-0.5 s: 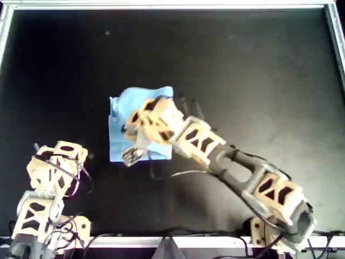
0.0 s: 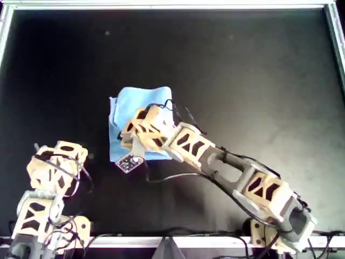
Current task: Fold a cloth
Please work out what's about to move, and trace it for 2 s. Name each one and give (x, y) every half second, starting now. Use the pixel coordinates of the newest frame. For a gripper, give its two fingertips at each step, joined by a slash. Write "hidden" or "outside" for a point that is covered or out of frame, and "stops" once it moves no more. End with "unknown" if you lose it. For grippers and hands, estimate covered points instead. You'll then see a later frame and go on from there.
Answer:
right gripper: (118, 139)/(120, 135) (121, 142)/(117, 134) (200, 92)/(196, 81) (272, 101)/(272, 91) (275, 125)/(277, 114)

